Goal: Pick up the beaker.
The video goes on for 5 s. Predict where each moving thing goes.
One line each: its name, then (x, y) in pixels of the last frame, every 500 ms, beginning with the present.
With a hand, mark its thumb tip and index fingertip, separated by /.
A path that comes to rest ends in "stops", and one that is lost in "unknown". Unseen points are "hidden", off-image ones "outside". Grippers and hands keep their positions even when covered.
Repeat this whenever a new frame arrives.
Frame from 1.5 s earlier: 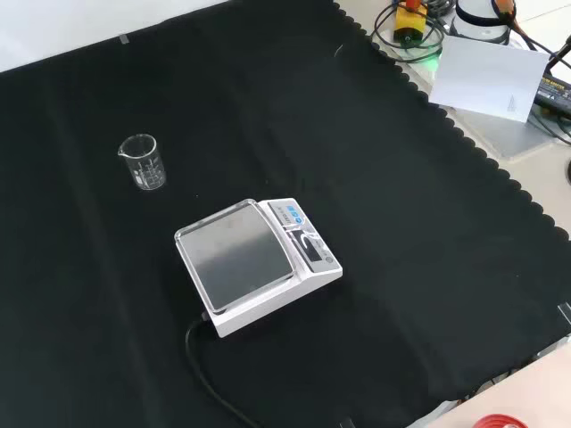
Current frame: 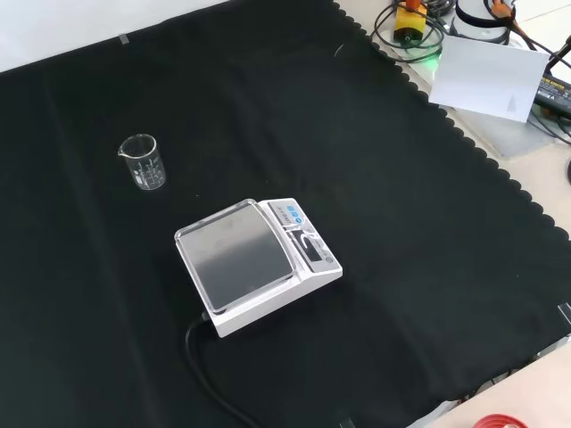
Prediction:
clear glass beaker: (144, 162) (144, 162) (144, 162) (144, 162) (144, 162) (144, 162) (144, 162) (144, 162) (148, 161) (155, 160) (157, 153)
white robot hand: outside (217, 25)/(138, 0) (187, 58)/(105, 23) (184, 94)/(109, 69) (183, 111)/(107, 90) (180, 128)/(106, 109) (176, 148)/(105, 132) (172, 164)/(102, 149) (172, 170)/(109, 157) (176, 171)/(125, 161) (175, 168)/(133, 158)

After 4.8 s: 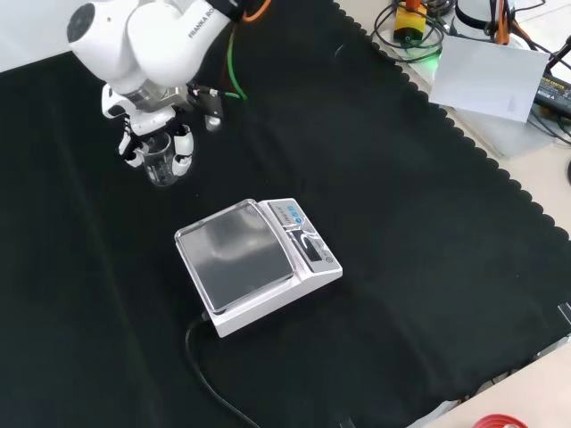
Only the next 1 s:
clear glass beaker: (159, 159) (154, 144) (149, 129)
white robot hand: (178, 172)/(135, 163) (169, 161)/(131, 149) (160, 151)/(128, 135)

